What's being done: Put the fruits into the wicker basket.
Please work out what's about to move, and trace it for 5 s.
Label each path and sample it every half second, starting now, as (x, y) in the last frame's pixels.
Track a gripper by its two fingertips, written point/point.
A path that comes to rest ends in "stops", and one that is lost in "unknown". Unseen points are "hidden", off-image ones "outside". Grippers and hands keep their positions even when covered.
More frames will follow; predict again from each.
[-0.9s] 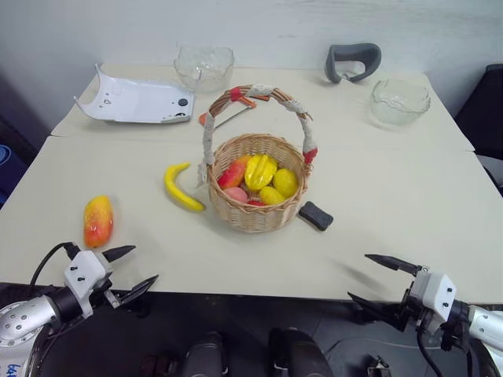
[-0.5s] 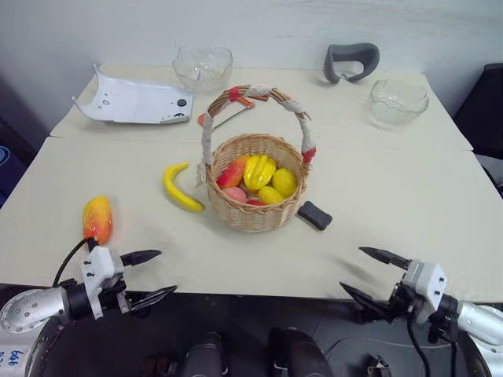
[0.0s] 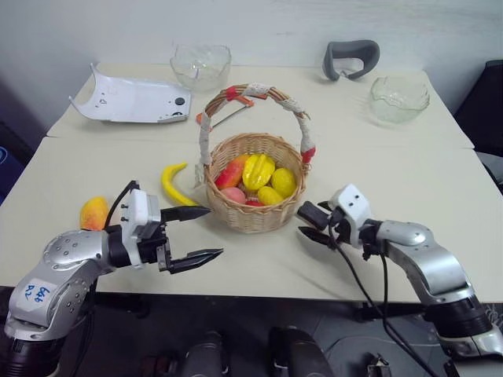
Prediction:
black board eraser: (315, 216) (373, 216) (431, 216) (423, 215) (423, 215) (431, 221) (420, 214) (423, 215) stops
yellow-red mango: (94, 222) (92, 224) (90, 226) (80, 230) (81, 229) (88, 224) (86, 229) (160, 184) (224, 158) (232, 180) (236, 185)
yellow banana: (174, 189) (172, 190) (170, 191) (163, 191) (163, 191) (170, 190) (159, 192) (161, 192) stops
wicker basket: (255, 170) (251, 171) (248, 171) (240, 171) (242, 171) (248, 171) (236, 171) stops
left gripper: (211, 210)/(224, 250) (218, 208)/(229, 249) (226, 206)/(234, 248) (189, 204)/(202, 243) (16, 265)/(55, 271) (8, 248)/(47, 242) (88, 230)/(107, 226) (154, 183)/(176, 193) (215, 153)/(237, 176) (133, 168)/(155, 185) (58, 222)/(83, 218)
right gripper: (317, 204)/(298, 228) (373, 203)/(357, 218) (428, 202)/(416, 209) (417, 172)/(387, 196) (284, 203)/(268, 251) (289, 184)/(268, 229) (283, 181)/(263, 223) (328, 179)/(301, 215) (363, 181)/(331, 210) (327, 185)/(301, 226) (288, 185)/(269, 236)

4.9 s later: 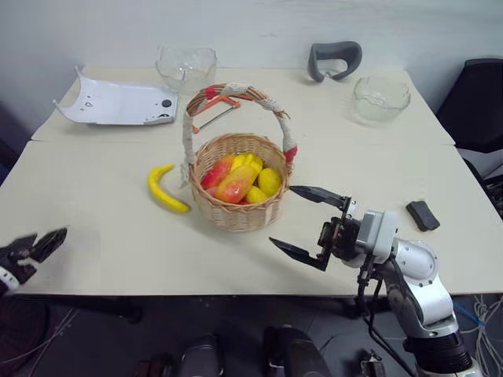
yellow-red mango: (236, 185) (239, 185) (235, 184) (230, 184) (233, 183) (237, 181) (235, 181) (236, 182) (246, 190) (296, 181) (342, 168)
yellow banana: (162, 190) (165, 188) (150, 186) (135, 183) (168, 168) (236, 141) (237, 153) (235, 154) (248, 160) (304, 156) (355, 148)
wicker basket: (239, 170) (243, 170) (237, 170) (232, 170) (233, 170) (235, 170) (234, 169) (235, 170) (247, 176) (303, 168) (356, 157)
left gripper: (38, 234)/(68, 228) (141, 176)/(147, 178) (139, 176)/(144, 178) (138, 175)/(141, 177) (168, 154)/(175, 163) (230, 124)/(241, 142) (209, 135)/(221, 170) (164, 168)/(175, 202) (161, 180)/(172, 211) (187, 178)/(195, 209) (201, 175)/(207, 208)
right gripper: (288, 187)/(269, 238) (290, 178)/(270, 227) (297, 173)/(273, 219) (304, 168)/(277, 211) (320, 164)/(289, 206) (332, 162)/(299, 202) (319, 148)/(292, 183) (285, 148)/(273, 172) (282, 164)/(277, 176) (338, 163)/(333, 169) (403, 155)/(385, 163)

